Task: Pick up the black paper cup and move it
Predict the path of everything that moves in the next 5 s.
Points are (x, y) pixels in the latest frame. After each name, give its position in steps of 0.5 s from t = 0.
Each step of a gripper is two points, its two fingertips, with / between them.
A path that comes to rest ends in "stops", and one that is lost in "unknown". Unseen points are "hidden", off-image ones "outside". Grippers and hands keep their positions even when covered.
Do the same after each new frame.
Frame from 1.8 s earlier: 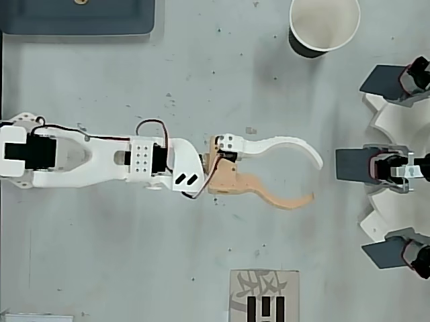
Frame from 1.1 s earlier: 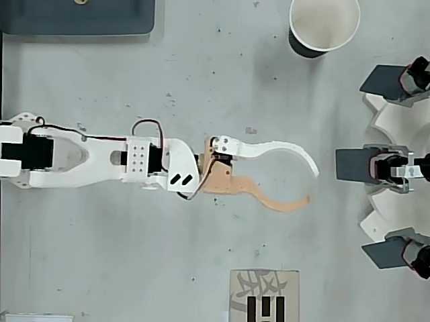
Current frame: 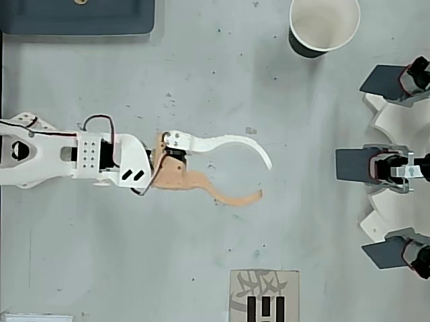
gripper: (242, 169)/(242, 166) (219, 156)/(219, 142) (203, 140)/(201, 114) (199, 129)/(192, 80) (219, 110)/(208, 58) (243, 93)/(229, 42) (271, 82)/(257, 32) (296, 68)/(280, 19) (310, 51)/(292, 4) (322, 48)/(304, 2) (327, 38)/outside

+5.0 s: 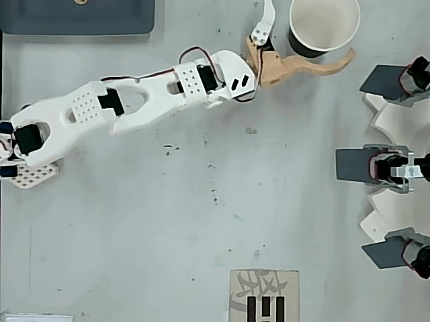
black paper cup: (323, 23) (323, 23) (323, 23) (323, 23) (325, 25) (328, 30) (308, 41) (288, 52) (269, 64) (252, 81) (236, 100)
gripper: (327, 38)/outside (328, 33)/outside (329, 32)/outside (333, 30)/(321, 1) (333, 30)/(325, 10) (332, 31)/(328, 20) (320, 39)/(316, 29) (290, 59)/(287, 49) (270, 70)/(267, 60) (255, 95)/(252, 84) (240, 109)/(238, 98)

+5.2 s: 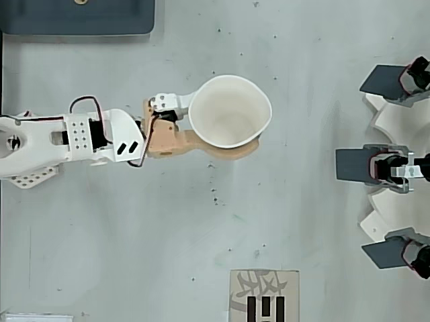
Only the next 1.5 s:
black paper cup: (230, 112) (231, 138) (245, 151) (268, 156)
gripper: (234, 119)/(232, 108) (235, 145)/(234, 134) (242, 158)/(242, 147) (270, 159)/(270, 148)

